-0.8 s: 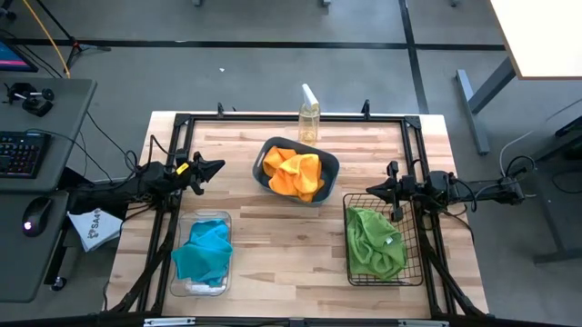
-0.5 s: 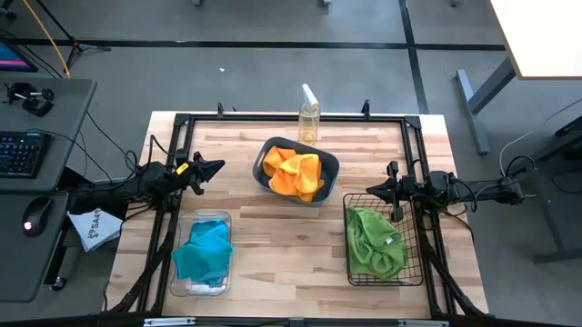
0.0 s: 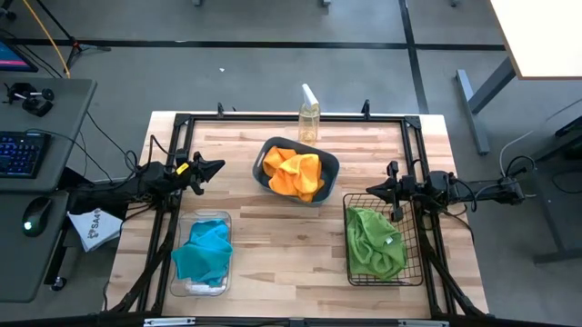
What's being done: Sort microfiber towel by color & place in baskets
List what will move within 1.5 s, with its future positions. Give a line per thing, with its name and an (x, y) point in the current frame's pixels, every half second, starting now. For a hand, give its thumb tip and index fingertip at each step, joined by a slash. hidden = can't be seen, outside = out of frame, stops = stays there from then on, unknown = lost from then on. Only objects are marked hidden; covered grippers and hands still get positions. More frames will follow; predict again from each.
human hand: outside outside (1, 249)/(15, 243) (15, 225)/(33, 208)

